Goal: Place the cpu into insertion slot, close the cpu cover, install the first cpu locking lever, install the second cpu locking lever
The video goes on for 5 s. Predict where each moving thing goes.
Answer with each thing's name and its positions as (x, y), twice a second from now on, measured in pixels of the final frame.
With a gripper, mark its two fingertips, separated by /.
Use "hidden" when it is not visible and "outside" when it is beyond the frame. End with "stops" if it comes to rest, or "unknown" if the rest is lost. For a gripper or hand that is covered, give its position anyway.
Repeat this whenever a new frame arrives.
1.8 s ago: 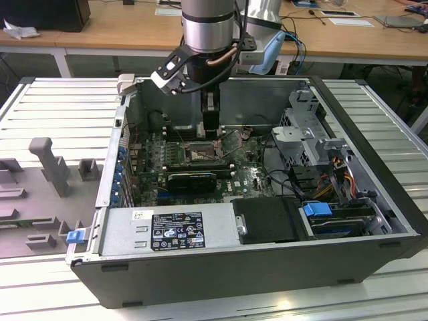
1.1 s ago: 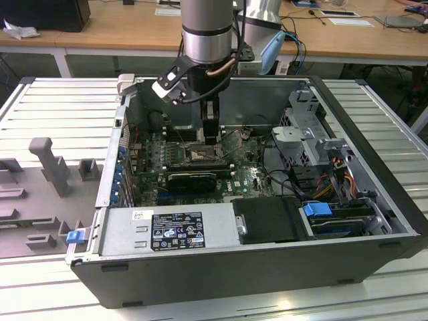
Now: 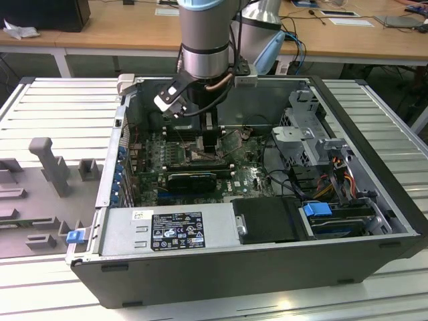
square silver CPU: (207, 144) (205, 145) (204, 147) (203, 148) stops
gripper: (210, 152)/(209, 138) (208, 154)/(207, 140) (205, 158)/(204, 145) (204, 160)/(203, 146) (204, 161)/(203, 147) (204, 161)/(203, 148) (204, 162)/(203, 146) (204, 161)/(203, 145) (204, 160)/(203, 145) (204, 160)/(203, 144) (204, 156)/(203, 143)

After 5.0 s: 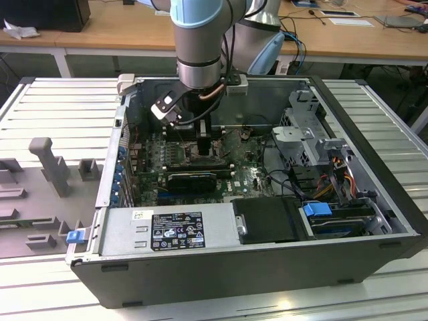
gripper: (204, 156)/(203, 143) (204, 152)/(204, 150) (204, 149)/(204, 149) (204, 147)/(204, 147) (206, 146)/(206, 146) (206, 145)/(206, 145) (206, 144)/(206, 143) (206, 143)/(206, 143) (206, 141)/(206, 141) (207, 139)/(207, 139) (208, 138)/(208, 138)

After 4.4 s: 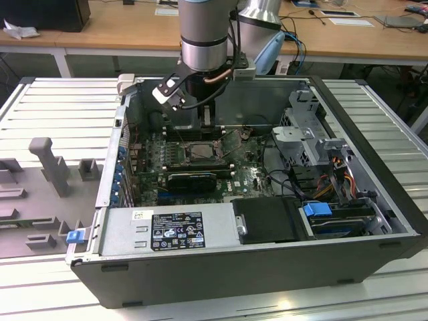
gripper: (207, 139)/(207, 139) (207, 138)/(207, 138) (210, 137)/(210, 137) (211, 135)/(211, 135) (216, 134)/(216, 134) (219, 134)/(219, 134) (222, 134)/(222, 134) (225, 134)/(225, 134) (228, 134)/(228, 134) (232, 134)/(232, 134) (237, 134)/(237, 134)

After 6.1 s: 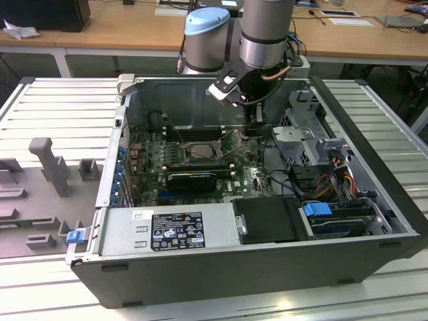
metal CPU socket cover: (229, 143) (229, 143) (229, 143) (228, 142) (225, 141) (222, 141) (219, 141) (216, 141) (213, 140) (209, 143) (206, 146)
gripper: (248, 136)/(248, 136) (250, 139)/(250, 139) (247, 139)/(247, 139) (244, 139)/(243, 139) (240, 139)/(240, 139) (236, 139)/(236, 139) (233, 139)/(233, 139) (228, 139)/(228, 139) (220, 140)/(220, 139) (211, 140)/(211, 140) (207, 145)/(207, 144)

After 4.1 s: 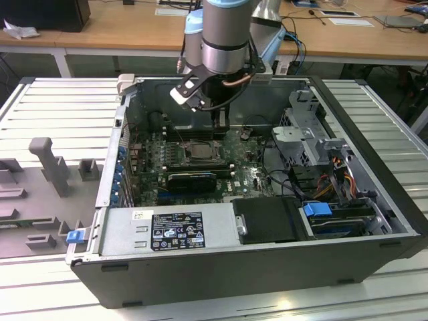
metal CPU socket cover: (212, 140) (209, 144) (206, 147) (203, 150) stops
gripper: (218, 140)/(218, 140) (210, 141)/(210, 141) (206, 145)/(206, 145) (204, 146)/(204, 146) (202, 146)/(202, 146) (201, 146)/(201, 146) (200, 146)/(200, 145) (200, 141)/(200, 141) (201, 135)/(201, 135) (201, 129)/(201, 129) (201, 128)/(201, 128)

